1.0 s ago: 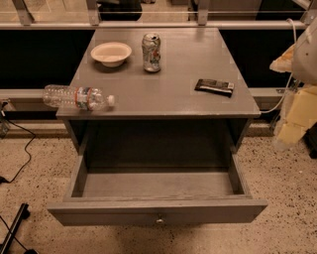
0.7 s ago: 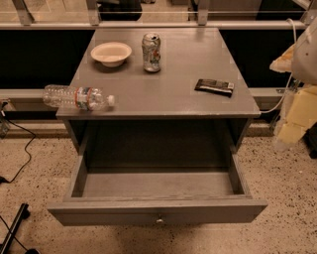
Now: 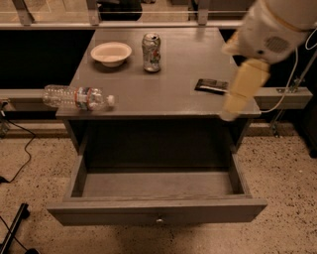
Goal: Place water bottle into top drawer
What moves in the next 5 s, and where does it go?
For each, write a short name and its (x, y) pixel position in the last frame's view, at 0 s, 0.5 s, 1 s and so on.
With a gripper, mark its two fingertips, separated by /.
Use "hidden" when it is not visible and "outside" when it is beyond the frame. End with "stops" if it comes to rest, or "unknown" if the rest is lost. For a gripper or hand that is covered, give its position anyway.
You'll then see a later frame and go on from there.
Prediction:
robot gripper: (227, 118)/(223, 50) (176, 99)/(178, 36) (170, 100)/(170, 36) (147, 106)/(146, 43) (124, 112)/(122, 51) (107, 116)/(105, 58) (99, 115)/(100, 66) (96, 113)/(98, 76) (99, 109)/(101, 91) (100, 110)/(102, 92) (108, 117)/(109, 97)

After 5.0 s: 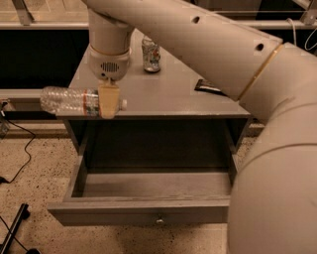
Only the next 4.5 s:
clear plastic water bottle: (81, 102) (118, 129) (141, 152) (144, 157) (151, 169) (156, 177) (157, 176) (157, 173) stops
robot gripper: (108, 117)/(109, 97) (146, 142)/(146, 122) (168, 163)/(167, 144) (170, 168)/(169, 150) (173, 181)/(172, 163) (176, 190)/(175, 173) (175, 190)/(175, 173) (175, 187)/(174, 171) stops

